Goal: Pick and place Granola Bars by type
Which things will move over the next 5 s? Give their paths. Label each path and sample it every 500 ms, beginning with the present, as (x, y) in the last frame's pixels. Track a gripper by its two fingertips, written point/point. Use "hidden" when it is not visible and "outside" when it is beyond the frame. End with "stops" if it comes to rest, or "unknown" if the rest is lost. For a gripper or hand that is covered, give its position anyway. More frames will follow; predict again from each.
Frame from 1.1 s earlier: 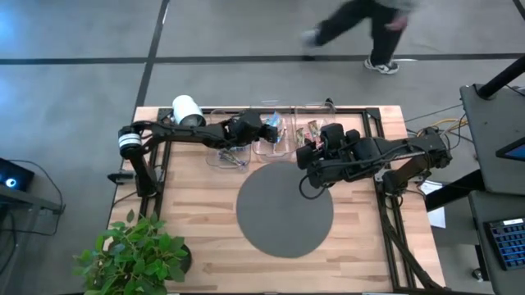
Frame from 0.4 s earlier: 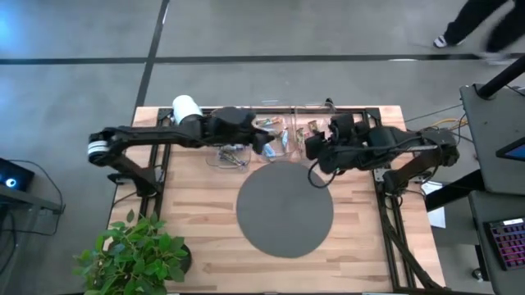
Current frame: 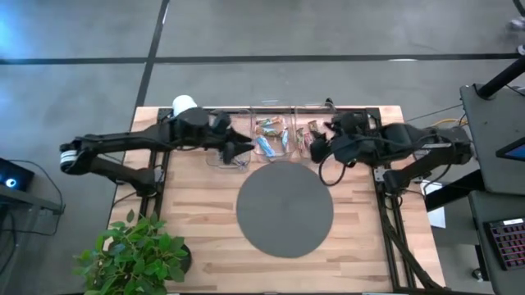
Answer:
robot's left gripper: (253, 139)/(255, 145) (218, 157)/(217, 160) (197, 170)/(190, 176) (198, 174)/(191, 182) (200, 170)/(194, 178) stops
robot's right gripper: (314, 130)/(325, 123) (317, 146)/(325, 142) (322, 156)/(322, 149) (345, 167)/(340, 158) (348, 164)/(344, 153) (343, 166)/(340, 156) stops

